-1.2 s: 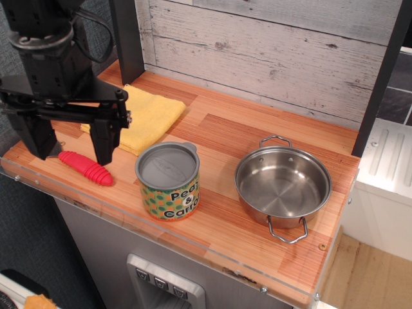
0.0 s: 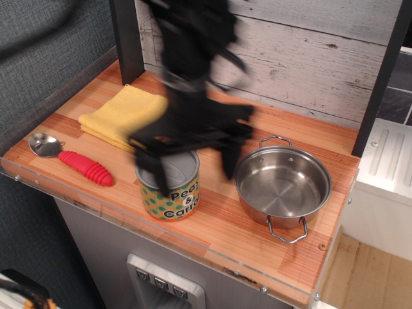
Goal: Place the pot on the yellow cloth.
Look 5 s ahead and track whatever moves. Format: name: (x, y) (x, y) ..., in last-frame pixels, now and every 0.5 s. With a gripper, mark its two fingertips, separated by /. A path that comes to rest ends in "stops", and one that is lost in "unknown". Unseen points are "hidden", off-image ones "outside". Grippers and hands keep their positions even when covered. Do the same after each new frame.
silver metal pot: (283, 187) (283, 187) (284, 187) (290, 185) (305, 183) (272, 132) (212, 107) (154, 91) (133, 92) (130, 98) (128, 104)
black robot gripper: (165, 196)/(229, 179) (208, 215)/(260, 193) (241, 228)/(286, 204) (255, 225)/(278, 212) (263, 214)/(275, 207) (230, 168)/(241, 162) (180, 146)/(190, 140) (132, 132)/(141, 126) (113, 129)/(120, 122) (112, 134)/(120, 127) (104, 136)/(118, 122)

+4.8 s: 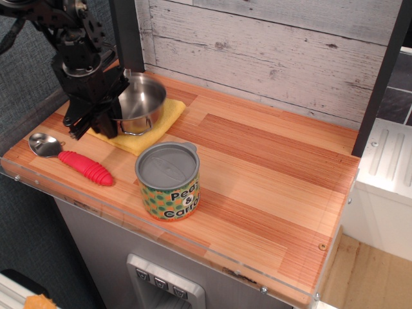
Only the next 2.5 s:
black robot gripper: (111, 138)/(119, 130) (94, 134)/(116, 110) (101, 118)/(137, 90) (156, 115)/(199, 100) (212, 112)/(262, 109) (256, 109)/(312, 117)

